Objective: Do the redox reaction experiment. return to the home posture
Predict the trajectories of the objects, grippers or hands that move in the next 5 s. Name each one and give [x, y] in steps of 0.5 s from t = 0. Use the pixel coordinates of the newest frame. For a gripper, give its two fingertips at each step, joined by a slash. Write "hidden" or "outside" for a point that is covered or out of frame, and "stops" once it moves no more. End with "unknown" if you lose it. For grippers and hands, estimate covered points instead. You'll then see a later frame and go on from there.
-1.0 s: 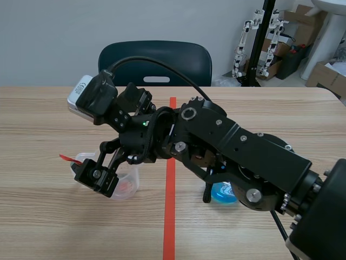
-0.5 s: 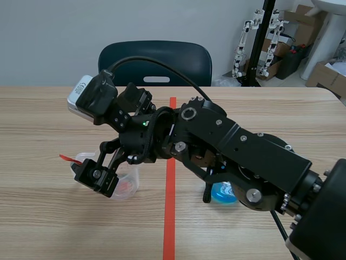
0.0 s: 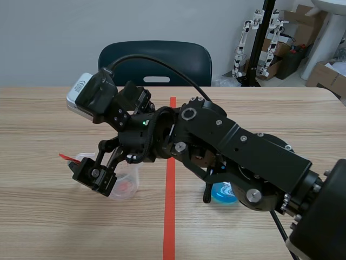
red-handled metal spatula: [94, 166] [93, 169] [91, 173] [90, 176] stops
left gripper: outside outside outside outside [67, 217]/[0, 165] [59, 192]/[0, 142] [70, 174]/[12, 126] [78, 168]/[22, 119] stops
right gripper: [71, 165]/[104, 108] [96, 125]/[134, 75] [132, 78]/[177, 38] [168, 31]/[219, 0] [262, 64]/[313, 14] [279, 91]/[335, 36] [303, 119]/[344, 59] [298, 166]/[345, 99] [288, 178]/[339, 108] [280, 181]/[328, 107] [277, 182]/[324, 107]

